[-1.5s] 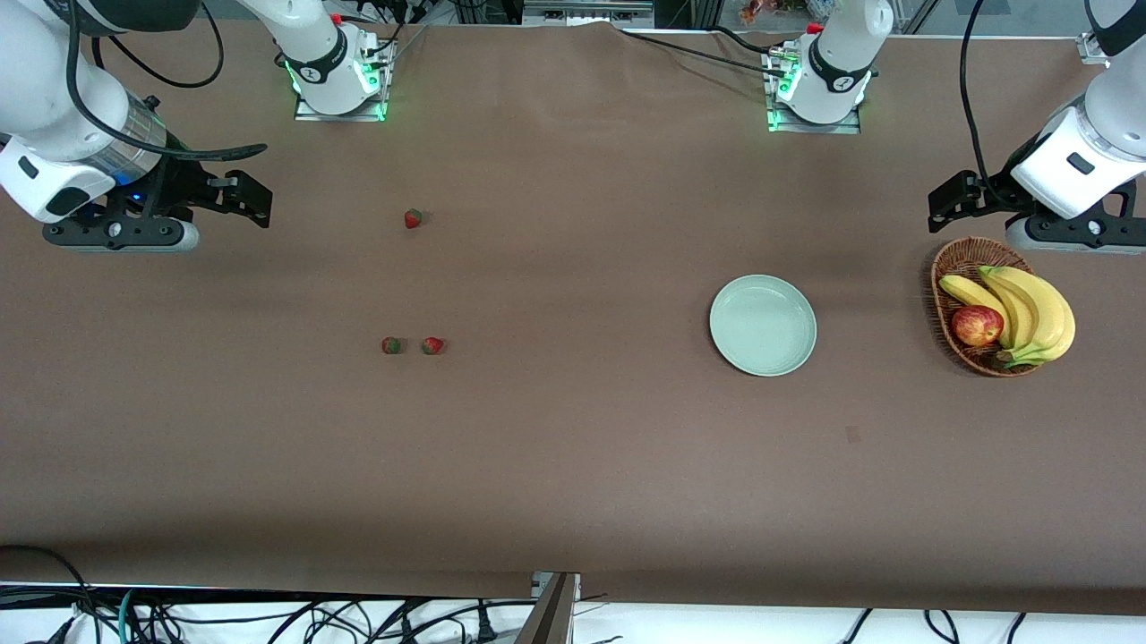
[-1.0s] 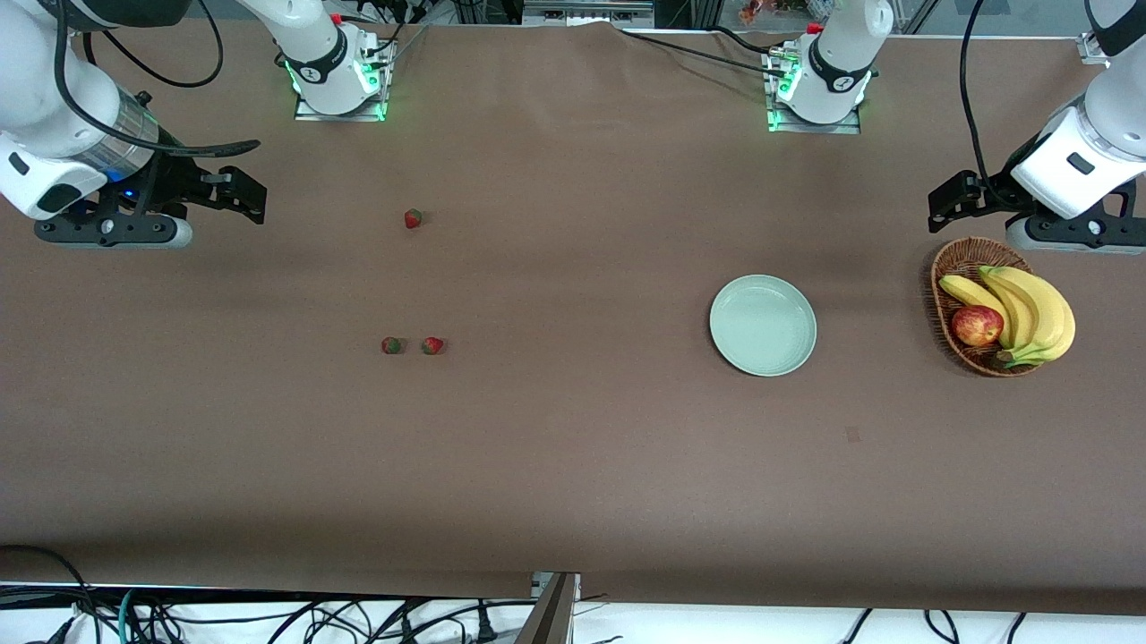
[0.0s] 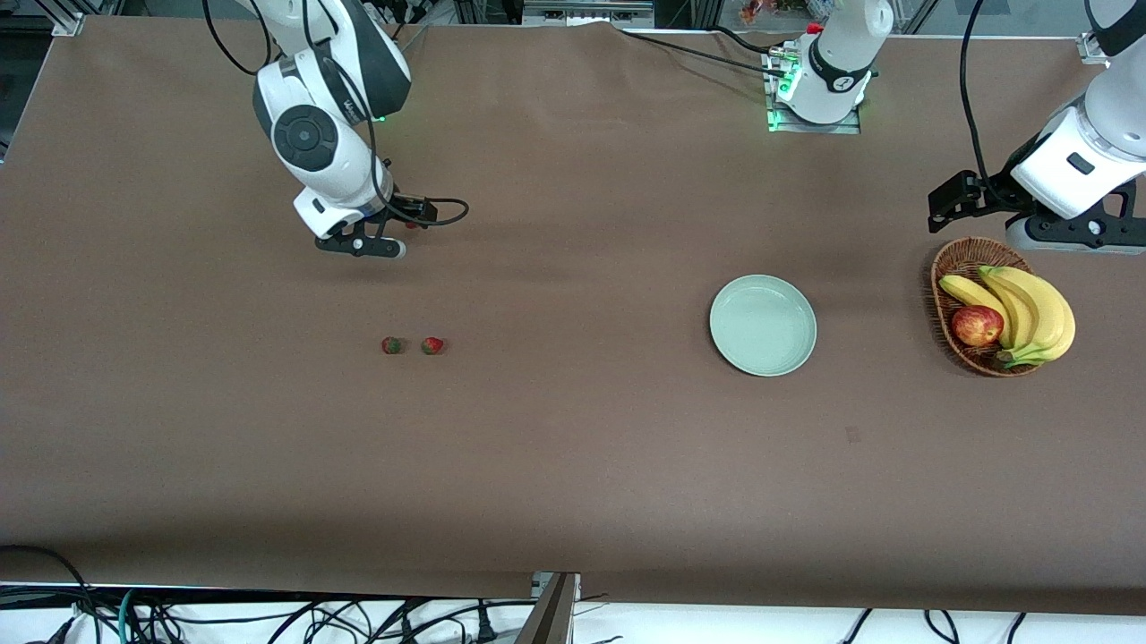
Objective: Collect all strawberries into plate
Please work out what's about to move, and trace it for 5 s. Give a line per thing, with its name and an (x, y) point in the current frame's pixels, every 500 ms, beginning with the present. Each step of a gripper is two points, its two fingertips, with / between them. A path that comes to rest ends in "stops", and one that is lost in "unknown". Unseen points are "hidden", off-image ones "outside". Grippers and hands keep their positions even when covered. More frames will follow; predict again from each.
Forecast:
red strawberry: hidden hidden hidden (412, 218) (412, 219) (412, 222) (408, 224) (426, 242) (496, 270) (602, 286) (661, 290)
robot's right gripper: (371, 220)/(421, 225) (372, 210)/(417, 217) (396, 210)/(437, 219) (408, 210)/(443, 218) (415, 213)/(437, 218) (409, 215)/(437, 221) (410, 220)/(426, 224) (418, 235)/(432, 238) (490, 271)/(506, 276) (607, 280)/(622, 286) (674, 284)/(688, 290)

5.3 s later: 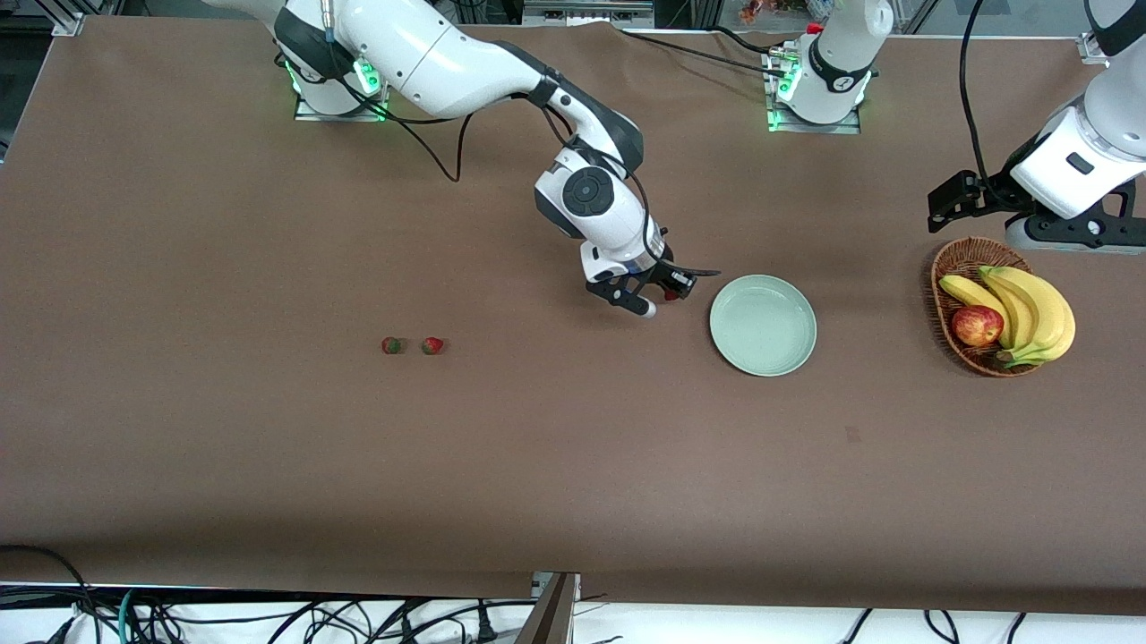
red strawberry: (670, 292) hidden hidden (648, 275) (648, 277) hidden hidden hidden hidden hidden hidden
robot's left gripper: (932, 227)/(1003, 231) (933, 227)/(1004, 231) (927, 230)/(998, 234) (846, 248)/(908, 257) (685, 290)/(736, 284) (627, 277)/(672, 270) (631, 279)/(669, 273) (642, 282)/(656, 280) (702, 283)/(719, 282) (778, 320)/(795, 325) (773, 323)/(811, 335)
robot's right gripper: (670, 288)/(683, 294) (631, 300)/(646, 305) (597, 293)/(633, 307) (483, 308)/(533, 320) (390, 346)/(441, 347) (395, 349)/(443, 349) (410, 347)/(448, 347) (421, 346)/(440, 346) (449, 335)/(466, 337) (580, 311)/(597, 317) (637, 313)/(651, 321)

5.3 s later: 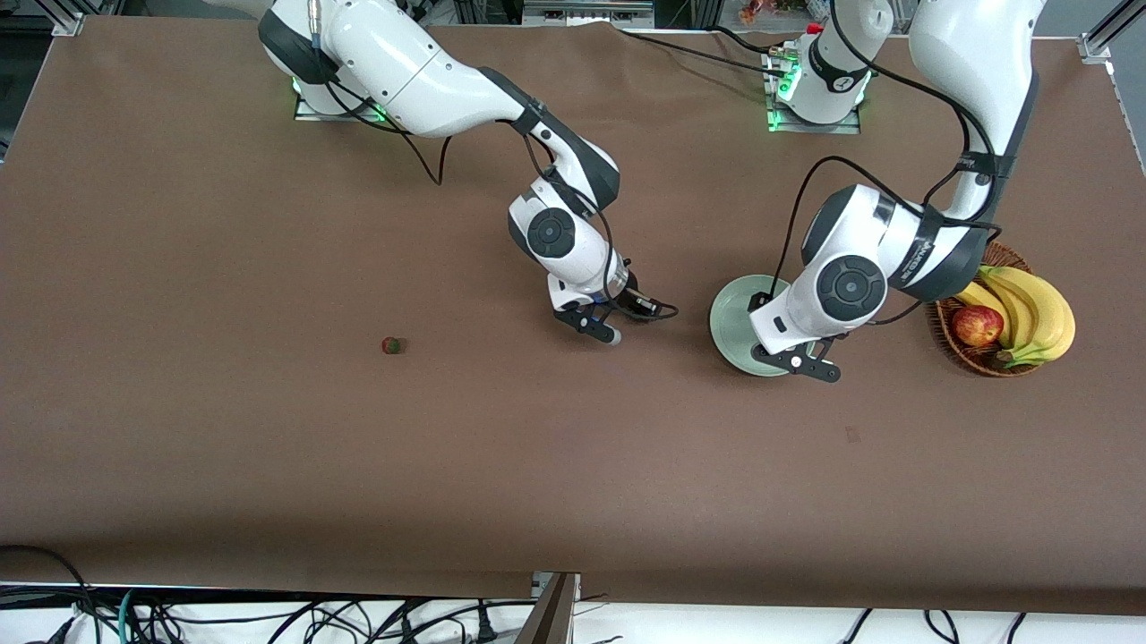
dark red strawberry with green top: (390, 345) hidden hidden hidden hidden hidden hidden (441, 335) (542, 312) (605, 302) hidden
robot's left gripper: (765, 314)/(816, 329) (749, 299)/(800, 309) (680, 318)/(728, 313) (618, 323)/(660, 308) (615, 322)/(649, 311) (625, 321)/(641, 316) (672, 314)/(689, 310) (743, 331)/(762, 332) (739, 330)/(787, 336) (746, 323)/(795, 329) (747, 322)/(796, 327)
robot's right gripper: (633, 307)/(652, 316) (573, 307)/(615, 325) (449, 330)/(499, 337) (392, 346)/(441, 345) (362, 348)/(410, 343) (372, 342)/(401, 339) (380, 342)/(396, 340) (435, 326)/(452, 327) (541, 297)/(558, 303) (608, 294)/(623, 302) (619, 299)/(638, 309)

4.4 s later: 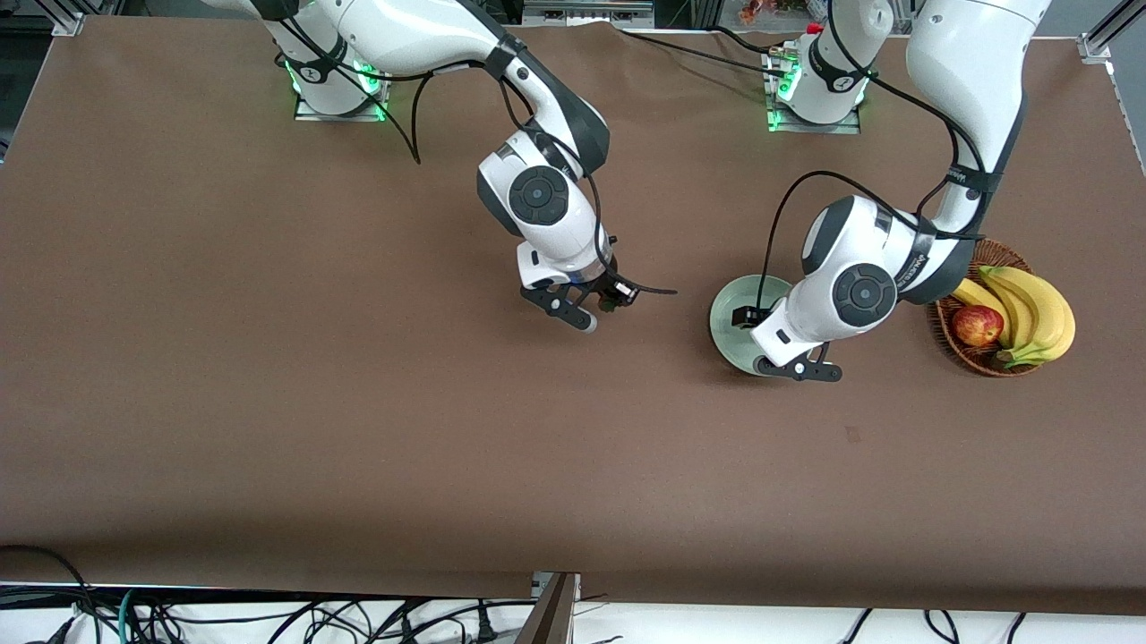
dark red strawberry with green top: (605, 302) hidden hidden (627, 304) (627, 304) hidden hidden hidden hidden (650, 349) hidden
robot's left gripper: (743, 324)/(793, 330) (747, 322)/(796, 327) (745, 321)/(794, 326) (708, 318)/(755, 313) (636, 319)/(677, 297) (613, 317)/(649, 293) (609, 304)/(632, 289) (620, 306)/(627, 301) (626, 319)/(631, 316) (642, 335)/(645, 334) (660, 350)/(662, 349)
robot's right gripper: (603, 293)/(618, 301) (614, 300)/(628, 308) (614, 295)/(645, 312) (510, 303)/(557, 325) (357, 270)/(416, 283) (255, 218)/(317, 224) (244, 224)/(308, 227) (229, 228)/(294, 231) (187, 237)/(255, 236) (180, 243)/(250, 242) (179, 248)/(248, 248)

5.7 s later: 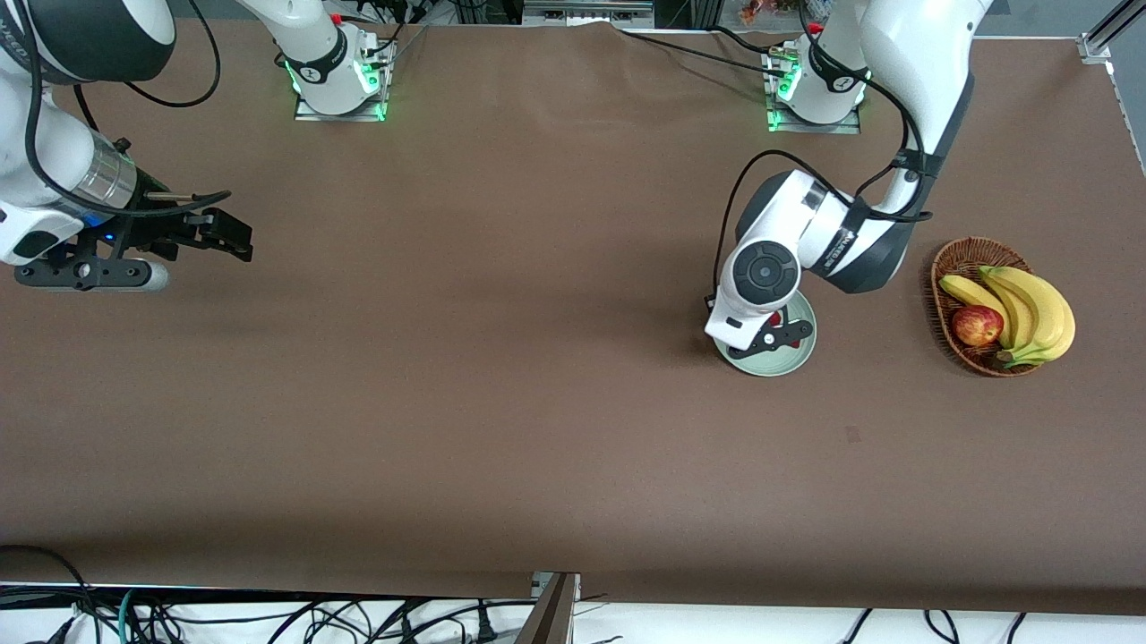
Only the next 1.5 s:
robot's left gripper: (738, 297)/(743, 295) (729, 317)/(769, 302) (744, 309)/(803, 296) (890, 288)/(958, 283)

